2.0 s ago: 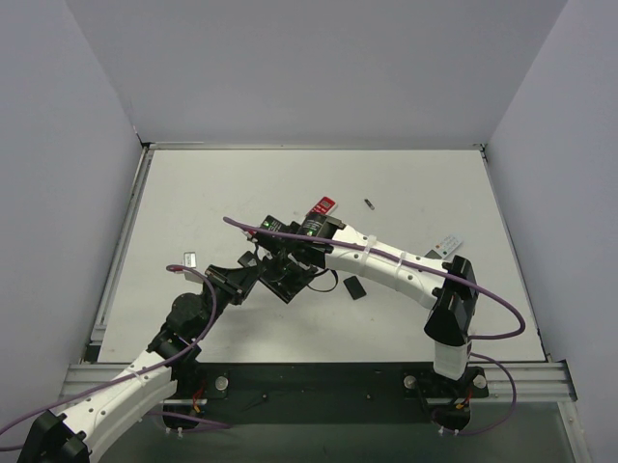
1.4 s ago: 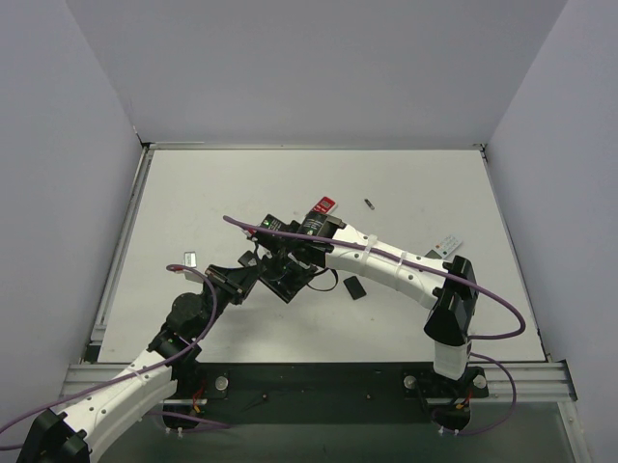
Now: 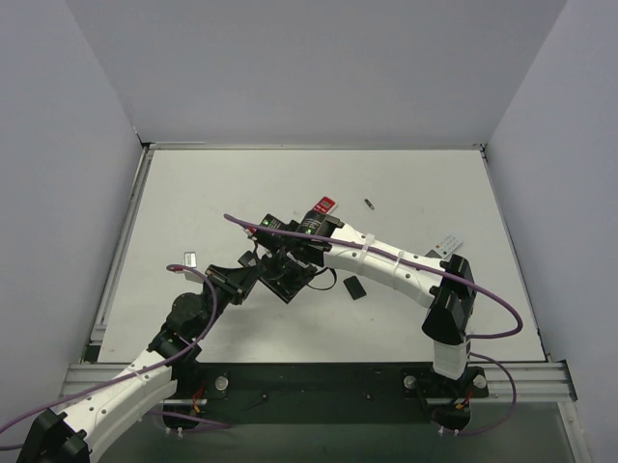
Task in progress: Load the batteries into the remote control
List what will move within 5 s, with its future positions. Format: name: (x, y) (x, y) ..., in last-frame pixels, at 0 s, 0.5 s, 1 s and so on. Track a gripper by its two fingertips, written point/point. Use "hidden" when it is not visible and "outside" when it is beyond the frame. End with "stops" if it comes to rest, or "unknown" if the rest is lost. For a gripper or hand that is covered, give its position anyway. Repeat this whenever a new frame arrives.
robot's right gripper: (290, 294)/(294, 291) (289, 295)/(295, 290) (284, 293)/(299, 281) (297, 295)/(308, 279) (294, 294)/(301, 288) (292, 293)/(298, 288) (291, 294)/(295, 291) stops

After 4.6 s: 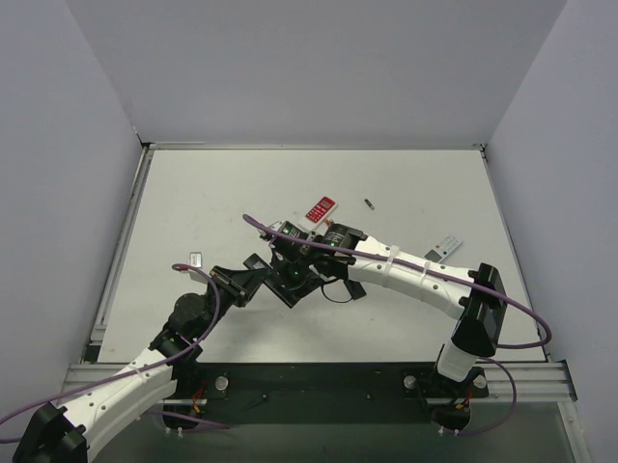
black remote control: (270, 281) (269, 281) (269, 282) (267, 281) (267, 281) (269, 282) (271, 286) (268, 292) stops
robot's left gripper: (267, 271)/(267, 268) (265, 272)/(266, 270) (264, 274)/(265, 271) (262, 272)/(262, 269) (261, 272)/(262, 270) (263, 271)/(264, 269) (264, 276)/(266, 274) (261, 281)/(264, 280) stops
robot's right gripper: (292, 295)/(295, 294) (292, 295)/(295, 293) (290, 296)/(293, 294) (289, 292)/(292, 289) (283, 287)/(286, 284) (282, 286)/(288, 282) (289, 286)/(305, 276) (337, 245)/(351, 244) (334, 236)/(347, 235) (332, 235)/(338, 235) (330, 237)/(333, 236)

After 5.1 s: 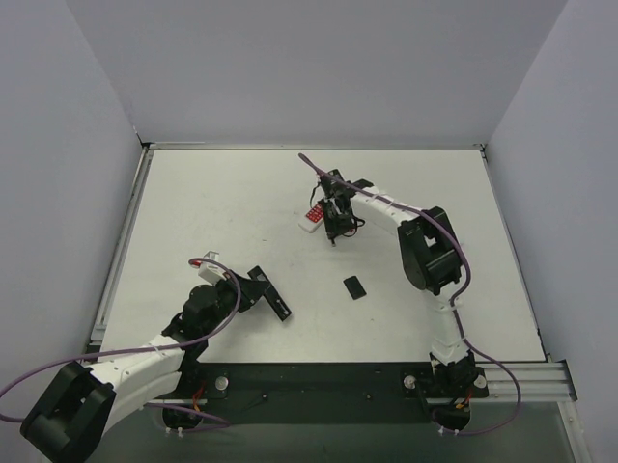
black remote control: (269, 293) (270, 294) (271, 295) (272, 294) (273, 290) (274, 282) (274, 280) (274, 279) (272, 278) stops
black battery: (280, 305) (281, 306) (281, 307) (281, 305) (284, 301) (286, 292) hidden hidden hidden hidden hidden
black battery: (332, 240) (335, 272) (338, 298) (336, 297) (332, 294) hidden hidden hidden hidden hidden hidden
robot's left gripper: (265, 283)/(267, 282) (266, 284)/(269, 283) (266, 284)/(269, 283) (266, 284)/(269, 283) (269, 279)/(271, 278) (269, 268)/(271, 268) (271, 268)/(272, 268) (270, 267)/(271, 267) (269, 266)/(270, 265) stops
robot's right gripper: (330, 238)/(333, 238) (331, 288)/(335, 286) (335, 297)/(340, 294) (332, 296)/(336, 294) (329, 292)/(331, 291) (302, 270)/(304, 268) (286, 285)/(288, 282) (282, 284)/(284, 281) (281, 286)/(283, 283) stops

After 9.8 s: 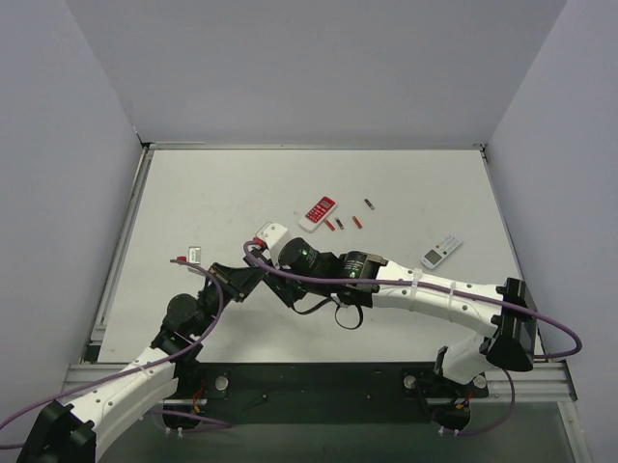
black remote control: (270, 278) (270, 278) (270, 279) (270, 279) (268, 278) (264, 276) (261, 275) (261, 282) (262, 291) (264, 298) (268, 300)
black battery: hidden hidden hidden hidden hidden hidden (279, 340) (295, 353) (310, 368) (320, 377) (320, 377)
robot's left gripper: (266, 266)/(267, 265) (267, 267)/(267, 266) (267, 267)/(268, 266) (267, 268)/(268, 267) (267, 268)/(268, 267) (260, 265)/(260, 263) (254, 265)/(253, 262) (254, 267)/(255, 265) (255, 284)/(258, 282) (260, 288)/(263, 287) (264, 289)/(267, 288)
robot's right gripper: (279, 283)/(283, 279) (277, 282)/(280, 278) (277, 283)/(280, 279) (275, 286)/(278, 282) (275, 286)/(277, 284) (271, 279)/(272, 278) (273, 280)/(275, 278) (295, 284)/(302, 277) (319, 312)/(334, 298) (348, 257)/(359, 256) (338, 217)/(346, 216)

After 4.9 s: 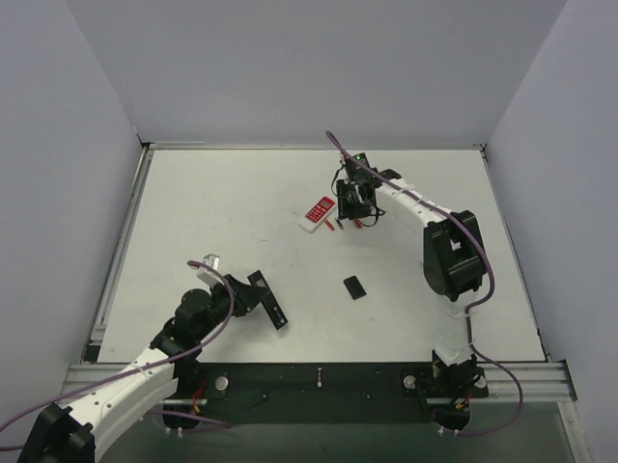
black remote control: (267, 300) (268, 299) (269, 298) (271, 297) (270, 283) (268, 276) stops
black battery: (277, 313) (279, 310) (279, 310) (281, 308) (282, 293) (282, 286) (279, 281) (279, 280) (278, 279) hidden hidden
robot's left gripper: (264, 289)/(266, 288) (264, 286)/(267, 286) (265, 288)/(267, 287) (267, 285)/(270, 284) (265, 272)/(266, 271) (261, 265)/(262, 264) stops
robot's right gripper: (340, 219)/(348, 218) (336, 218)/(342, 217) (337, 219)/(341, 218) (347, 227)/(349, 226) (326, 222)/(329, 221) (291, 263)/(294, 261) (278, 276)/(280, 273) (272, 274)/(274, 271) (273, 277)/(275, 274) (274, 278)/(276, 275) (274, 283)/(278, 279)

